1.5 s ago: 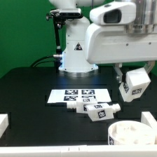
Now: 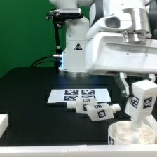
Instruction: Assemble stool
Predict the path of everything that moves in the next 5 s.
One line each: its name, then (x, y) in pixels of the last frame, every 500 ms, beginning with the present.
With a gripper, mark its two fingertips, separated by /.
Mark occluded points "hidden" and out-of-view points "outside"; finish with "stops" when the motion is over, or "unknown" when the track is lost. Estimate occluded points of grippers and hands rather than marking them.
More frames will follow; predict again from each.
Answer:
white tagged stool leg: (140, 103) (135, 109) (131, 116) (130, 118) (129, 121) (128, 122) stops
gripper: (131, 96)/(144, 97) (123, 101)/(136, 101) (120, 109)/(133, 109) (119, 112)/(132, 112) (116, 116)/(129, 116) (118, 116)/(130, 117) (126, 107)/(152, 105) (128, 103)/(155, 100) (130, 100)/(149, 94) (132, 105)/(135, 96) (132, 120)/(127, 108)

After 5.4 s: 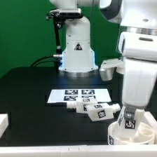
white tagged stool leg: (130, 123) (128, 123) (132, 123) (133, 124) (136, 125) (138, 126) stops
round white stool seat: (131, 135) (128, 135) (130, 134) (130, 135) (132, 135) stops
gripper: (128, 118)/(128, 111) (124, 116)/(131, 112) (126, 114)/(141, 114) (126, 113)/(142, 116) (130, 113)/(143, 118) (134, 115)/(142, 120) (122, 109)/(152, 114) (120, 110)/(154, 108) (120, 113)/(148, 106) (130, 115)/(142, 105) (145, 123)/(135, 110)

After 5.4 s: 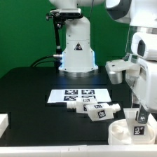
white tagged stool leg: (138, 127) (136, 126) (136, 125) (141, 125) (144, 125) (145, 126) stops
gripper: (140, 121)/(136, 113) (132, 118)/(139, 113) (129, 117)/(142, 113) (133, 116)/(151, 116) (137, 113)/(153, 117) (141, 114)/(151, 119) (147, 114)/(150, 120) (137, 108)/outside (134, 110)/outside (134, 114)/outside (141, 118)/outside

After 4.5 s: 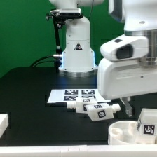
white tagged stool leg: (147, 127) (146, 126) (145, 126) (145, 126) (146, 127) (145, 127) (141, 128) (136, 129) (122, 127) (118, 126) (118, 126)
gripper: (134, 114)/outside (141, 118)/outside outside/(155, 112) (154, 126)/(139, 113) (148, 123)/(143, 115) (139, 122)/(147, 117) (139, 121)/(152, 119) (127, 121)/(144, 121) (117, 118)/(131, 122) (116, 116)/(126, 122) (111, 98)/(131, 106)

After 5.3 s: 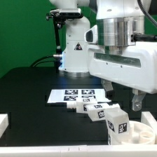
white tagged stool leg: (102, 112) (102, 112) (102, 112) (102, 112) (102, 112) (102, 112) (111, 108) (123, 103) (125, 103) (123, 106) (123, 106)
gripper: (112, 100)/(132, 108) (105, 91)/(122, 97) (106, 92)/(120, 98) (104, 98)/(115, 105) (101, 102)/(107, 110) (103, 105)/(109, 112) (119, 98)/(125, 102) (122, 98)/(132, 101) (121, 98)/(133, 99) (120, 102)/(131, 103) (111, 96)/(133, 97)

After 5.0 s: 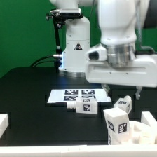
white tagged stool leg: (123, 106) (123, 106) (123, 106) (123, 106) (123, 105) (124, 103) (124, 91) (129, 84) (139, 86) (154, 89) (154, 104)
gripper: (111, 96)/(133, 97) (107, 95)/(130, 98) (105, 101)/(129, 101) (107, 103)/(130, 106) (112, 107)/(135, 111) (117, 106)/(129, 108) (116, 92)/(129, 93) (122, 81)/(138, 81) (131, 82)/(147, 81) (146, 82)/outside (146, 94)/outside

